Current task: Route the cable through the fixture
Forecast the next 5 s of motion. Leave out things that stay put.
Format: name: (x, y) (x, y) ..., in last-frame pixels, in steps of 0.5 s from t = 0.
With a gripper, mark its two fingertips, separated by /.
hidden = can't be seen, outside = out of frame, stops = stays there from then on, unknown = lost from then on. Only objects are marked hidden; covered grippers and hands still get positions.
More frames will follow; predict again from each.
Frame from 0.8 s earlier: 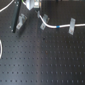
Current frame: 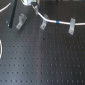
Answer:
white cable with colored tape marks: (41, 16) (41, 15) (43, 15) (44, 16) (45, 16) (45, 15) (45, 16) (45, 15) (44, 15) (44, 14) (44, 14)
robot gripper: (37, 15)/(38, 13) (37, 14)/(38, 12) (40, 15)/(41, 13) (42, 16)/(43, 14) (42, 15)/(43, 13) (42, 13)/(43, 12) (42, 16)/(42, 14) (41, 16)/(42, 14) (41, 16)/(41, 14) (41, 16)/(41, 14) (41, 17)/(41, 15)

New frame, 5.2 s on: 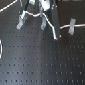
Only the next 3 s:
white cable with colored tape marks: (44, 14) (44, 14) (43, 13) (43, 16) (44, 16) (43, 18) (42, 18)
robot gripper: (41, 17)/(41, 15) (42, 17)/(41, 15) (40, 17)/(40, 15) (41, 20)/(41, 18) (42, 20)/(41, 18) (42, 22)/(42, 20) (39, 22)/(39, 19)

